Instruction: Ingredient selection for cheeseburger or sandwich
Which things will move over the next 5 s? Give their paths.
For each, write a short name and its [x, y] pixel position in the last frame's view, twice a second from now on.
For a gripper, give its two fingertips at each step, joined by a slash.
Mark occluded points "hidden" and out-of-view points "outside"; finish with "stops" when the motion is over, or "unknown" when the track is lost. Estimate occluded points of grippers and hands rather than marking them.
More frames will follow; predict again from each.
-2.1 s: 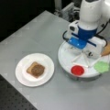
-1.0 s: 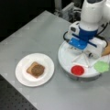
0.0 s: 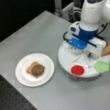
red tomato slice: [78, 70] [80, 71] [82, 71] [84, 71] [87, 71] [89, 71] [91, 71] [92, 71] [95, 71] [99, 69] [101, 67]
green lettuce leaf: [102, 67] [103, 65] [104, 64] [105, 63] [107, 61] [107, 60] [107, 59] [108, 57] [108, 56] [107, 53] [106, 50]
bread slice: [106, 49] [105, 48] [104, 46] [103, 45] hidden hidden hidden hidden hidden hidden hidden
yellow cheese slice: hidden hidden hidden hidden hidden hidden hidden hidden hidden [72, 40] [69, 41]
robot gripper: [75, 49]/[90, 56] [75, 50]/[90, 56] [75, 50]/[91, 56] [75, 50]/[92, 55] [76, 51]/[93, 55] [76, 51]/[94, 55] [76, 52]/[94, 54] [76, 53]/[94, 54] [76, 54]/[94, 53] [77, 55]/[94, 51] [77, 56]/[92, 50]

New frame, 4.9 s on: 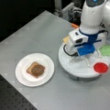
red tomato slice: [101, 68] [103, 66] [104, 65] [104, 65] [104, 65] [104, 65] [103, 66] [103, 66] [103, 66] [101, 67] [101, 67]
green lettuce leaf: [107, 50] [106, 48] [105, 48] [105, 48] [105, 48] [105, 48] [106, 48] [106, 48] [106, 49] [106, 50] [106, 50]
yellow cheese slice: [70, 41] [68, 42] [67, 42] [67, 42] [67, 42] [67, 42] [68, 42] [68, 42] [68, 42] [69, 41] [69, 41]
robot gripper: [77, 56]/[93, 50] [77, 57]/[92, 49] [77, 57]/[91, 49] [77, 57]/[91, 49] [77, 57]/[91, 49] [77, 57]/[92, 49] [77, 57]/[93, 50] [77, 57]/[93, 50] [78, 56]/[95, 50] stops

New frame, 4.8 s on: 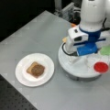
robot gripper: [77, 56]/[96, 51] [74, 53]/[94, 50] [74, 49]/[95, 49] [74, 45]/[95, 47] [73, 41]/[94, 43] [72, 37]/[91, 39] [70, 33]/[88, 34] [68, 30]/[84, 28] [67, 29]/[80, 26] [65, 30]/[75, 26] [62, 33]/[70, 27]

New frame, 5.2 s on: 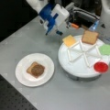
robot gripper: [61, 34]/[69, 27] [59, 38]/[66, 31] [60, 39]/[65, 32] [61, 40]/[64, 32] [62, 41]/[65, 34] [62, 41]/[64, 34] [61, 39]/[63, 36] [61, 38]/[62, 37] [62, 39]/[63, 37] [62, 40]/[64, 35] [62, 42]/[65, 34]

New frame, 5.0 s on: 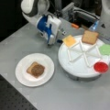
yellow cheese slice: [69, 41] [69, 41] [69, 41] [69, 41] [69, 41] [69, 41] [69, 41] [69, 41] [68, 41] [66, 40] [63, 38]
robot gripper: [62, 42]/[65, 34] [63, 42]/[66, 33] [63, 42]/[67, 33] [64, 41]/[68, 33] [65, 41]/[69, 33] [66, 40]/[69, 33] [66, 39]/[68, 35] [67, 37]/[67, 36] [66, 37]/[66, 36] [64, 36]/[65, 35] [61, 34]/[62, 32]

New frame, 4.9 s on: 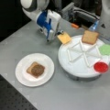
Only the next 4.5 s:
yellow cheese slice: [64, 38] [59, 36] [52, 42] [40, 50] [34, 55] [33, 58] [33, 61] [32, 62] [32, 63] [32, 65]
robot gripper: [62, 34]/[63, 33] [57, 31]/[58, 30] [48, 37]/[50, 36] [36, 45]/[39, 44] [30, 50]/[32, 48] [29, 52]/[32, 51] [29, 55]/[32, 55] [28, 57]/[31, 56] [28, 57]/[31, 57] [28, 59]/[31, 58]

